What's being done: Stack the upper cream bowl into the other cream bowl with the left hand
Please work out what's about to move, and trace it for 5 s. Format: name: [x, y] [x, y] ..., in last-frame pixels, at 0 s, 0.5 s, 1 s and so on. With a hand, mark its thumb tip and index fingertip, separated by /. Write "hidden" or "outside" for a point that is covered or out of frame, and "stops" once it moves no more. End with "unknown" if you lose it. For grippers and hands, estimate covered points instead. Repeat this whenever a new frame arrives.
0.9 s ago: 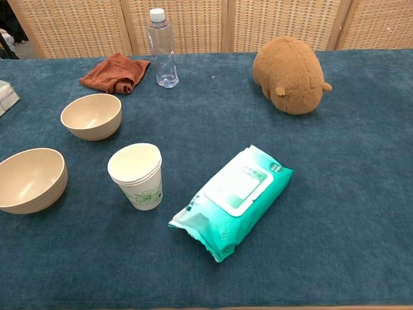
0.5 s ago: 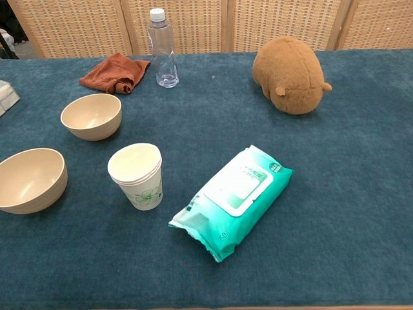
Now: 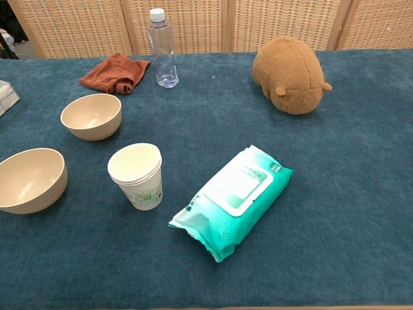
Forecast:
cream bowl: [92, 117] [92, 117] [96, 115] [101, 112] [94, 112] [52, 92] [24, 133] [21, 159] [24, 171] stops
left robot hand: outside [17, 117]/[49, 65] [53, 122]/[71, 99] [82, 128]/[86, 123] [68, 113]/[74, 103] [15, 98]/[21, 87] outside outside outside outside outside

